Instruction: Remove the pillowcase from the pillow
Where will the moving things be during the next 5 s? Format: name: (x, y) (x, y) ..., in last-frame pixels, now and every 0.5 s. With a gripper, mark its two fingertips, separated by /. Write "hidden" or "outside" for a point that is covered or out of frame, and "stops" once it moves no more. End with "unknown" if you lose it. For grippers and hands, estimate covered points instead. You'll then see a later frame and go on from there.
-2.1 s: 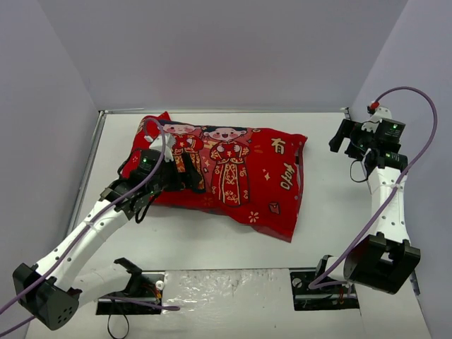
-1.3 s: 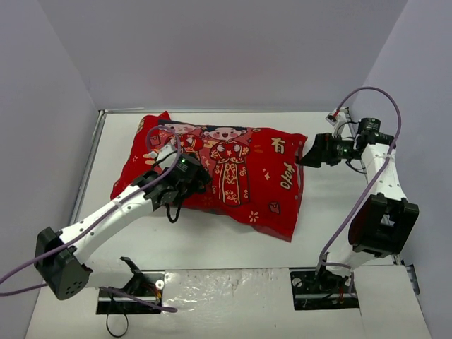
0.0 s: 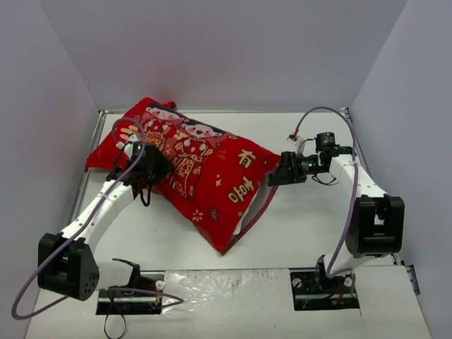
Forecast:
red printed pillowcase: (189, 169) (194, 167) (194, 167) (194, 167) (194, 167) (194, 167) (193, 167) (190, 165) (184, 160) stops
white pillow: (191, 171) (196, 169) (196, 169) (196, 169) (196, 169) (196, 169) (196, 169) (193, 166) (186, 161) stops
robot's left gripper: (162, 174)/(172, 166) (205, 155)/(230, 165) (243, 158)/(262, 171) (244, 165)/(246, 166) (245, 175)/(261, 189) (245, 179)/(261, 194) (250, 189)/(253, 192) (246, 179)/(248, 180) (245, 177)/(247, 177) (245, 173)/(246, 173) (247, 166)/(251, 166)
robot's right gripper: (269, 183)/(279, 182) (277, 181)/(286, 179) (288, 177)/(297, 177) (282, 180)/(291, 179) (283, 180)/(293, 180) (284, 180)/(294, 180) (284, 180)/(294, 180) (274, 183)/(283, 183) (260, 170)/(268, 176) (265, 166)/(270, 173) (254, 173)/(262, 178)

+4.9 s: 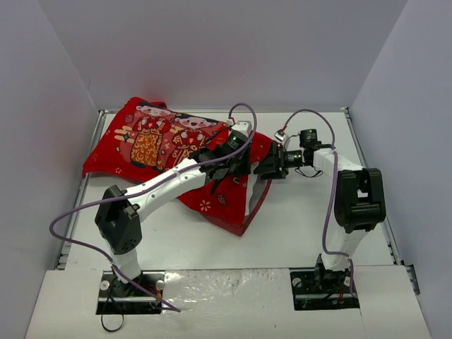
red printed pillowcase: (183, 158) (183, 158) (183, 156) (185, 155) (210, 159) (207, 159) (211, 158) (206, 152) (204, 150) (211, 150) (209, 154)
white pillow: (186, 160) (186, 160) (187, 157) (190, 155) (222, 159) (218, 162) (224, 161) (219, 154) (217, 152) (227, 150) (221, 156)
robot's left gripper: (246, 168)/(250, 168) (247, 164)/(248, 165) (248, 152)/(250, 152) (241, 143)/(243, 143) (216, 148)/(217, 148) (221, 137)/(231, 136) (241, 147)/(261, 149) (246, 194)/(267, 202) (244, 189)/(248, 190) (210, 182)/(231, 185) (245, 99)/(271, 105)
robot's right gripper: (255, 172)/(261, 177) (252, 171)/(260, 177) (244, 151)/(247, 162) (253, 154)/(253, 155) (310, 155)/(311, 156) (270, 173)/(271, 172) (279, 171)/(281, 171) (274, 156)/(275, 156) (273, 151)/(274, 152) (285, 145)/(286, 145) (275, 160)/(277, 159)

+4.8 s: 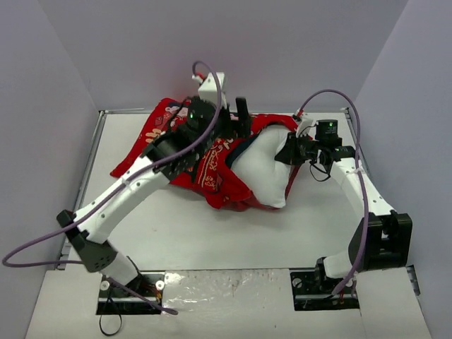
red printed pillowcase: (209, 154) (209, 155) (203, 156) (196, 157) (194, 158) (198, 179) (215, 192) (236, 188) (245, 182) (247, 178) (249, 178)
white pillow: (221, 155) (221, 157) (214, 159) (204, 160) (202, 162) (213, 178) (234, 187) (254, 182) (262, 177) (263, 175) (265, 175)
robot's left gripper: (224, 119)/(252, 122) (261, 134)/(280, 144) (263, 128)/(270, 131) (272, 133)/(275, 133) (265, 135)/(271, 134) (240, 134)/(254, 134) (198, 113)/(223, 111) (149, 176)/(175, 167) (185, 181)/(187, 179) (139, 162)/(140, 161) (159, 181)/(176, 169)
robot's right gripper: (276, 157)/(277, 157) (276, 161)/(278, 160) (271, 164)/(272, 163) (255, 174)/(256, 173) (246, 183)/(247, 181) (271, 171)/(272, 170) (293, 169)/(295, 168) (325, 159)/(327, 160) (326, 159)/(328, 159) (329, 160)/(331, 160) (331, 161)/(332, 161)

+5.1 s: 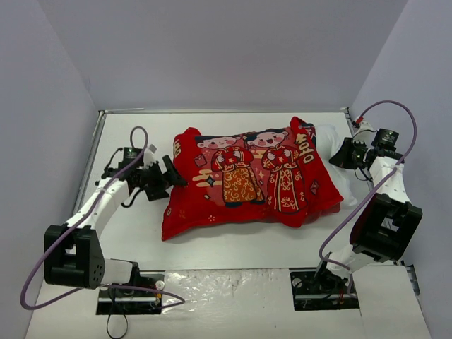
red printed pillowcase: (249, 178) (250, 181) (252, 180) (253, 175) (237, 169) (206, 171) (194, 172) (194, 172) (193, 171) (191, 170) (194, 163)
white pillow: (265, 175) (266, 177) (267, 175) (267, 171) (252, 167) (221, 171) (209, 173) (208, 173) (208, 173) (206, 172) (207, 162)
robot's left gripper: (169, 194)/(186, 183) (172, 207)/(190, 197) (172, 211)/(189, 201) (183, 199)/(184, 199) (143, 174)/(144, 173) (117, 164)/(118, 163) (118, 152)/(134, 139) (142, 210)/(155, 190) (143, 210)/(153, 191) (149, 190)/(151, 184) (136, 186)/(136, 184)
robot's right gripper: (331, 161)/(332, 161) (330, 160)/(332, 160) (329, 157)/(331, 158) (329, 155)/(331, 155) (322, 157)/(323, 157) (340, 145)/(341, 146) (281, 159)/(292, 140) (286, 207)/(284, 182) (287, 212)/(281, 188) (268, 212)/(265, 193) (277, 177)/(277, 175)

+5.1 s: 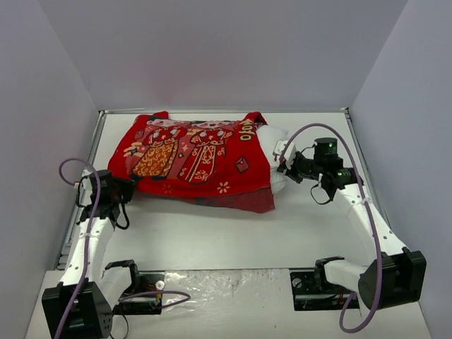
red printed pillowcase: (195, 161) (191, 163) (190, 172) (190, 174) (189, 172) (201, 146) (210, 180) (214, 191) (213, 191) (212, 194) (211, 195)
white pillow: (208, 160) (205, 160) (205, 171) (206, 174) (204, 170) (220, 144) (229, 184) (233, 193) stops
robot's left gripper: (132, 183)/(133, 181) (120, 178)/(121, 177) (118, 187)/(129, 167) (116, 127)/(132, 111) (136, 142)/(148, 126) (143, 110)/(144, 105) (161, 150)/(162, 143) (130, 112)/(143, 96) (157, 150)/(176, 139) (131, 149)/(151, 134) (138, 166)/(156, 150)
robot's right gripper: (278, 169)/(279, 167) (284, 161)/(285, 159) (284, 163)/(296, 153) (270, 143)/(287, 153) (265, 142)/(269, 147) (277, 113)/(278, 113) (298, 174)/(299, 172) (299, 172)/(300, 170) (295, 164)/(295, 162) stops

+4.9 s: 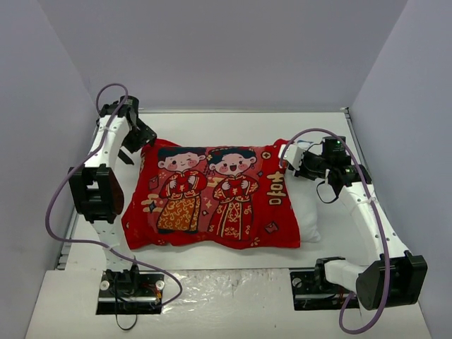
red printed pillowcase: (212, 196) (210, 194) (215, 148) (224, 177) (232, 206) (233, 204) (230, 164) (229, 120) (228, 143) (226, 151) (226, 152)
white pillow: (231, 195) (230, 194) (232, 147) (239, 175) (245, 202) (246, 201) (243, 163) (239, 121) (237, 145) (235, 153) (235, 153)
robot's left gripper: (133, 164)/(152, 147) (153, 146)/(154, 145) (147, 109)/(148, 108) (173, 158)/(173, 158) (166, 166)/(167, 165) (167, 165)/(167, 165) (163, 131)/(163, 130) (164, 132)/(165, 131) (163, 159)/(166, 155) (133, 164)/(145, 145) (141, 154)/(153, 133)
robot's right gripper: (294, 166)/(295, 164) (294, 166)/(294, 164) (298, 124)/(300, 123) (296, 178)/(297, 174) (302, 152)/(317, 146) (294, 156)/(310, 158) (292, 146)/(294, 146) (288, 155)/(289, 152) (287, 183)/(288, 180) (287, 175)/(288, 173) (287, 175)/(288, 173)

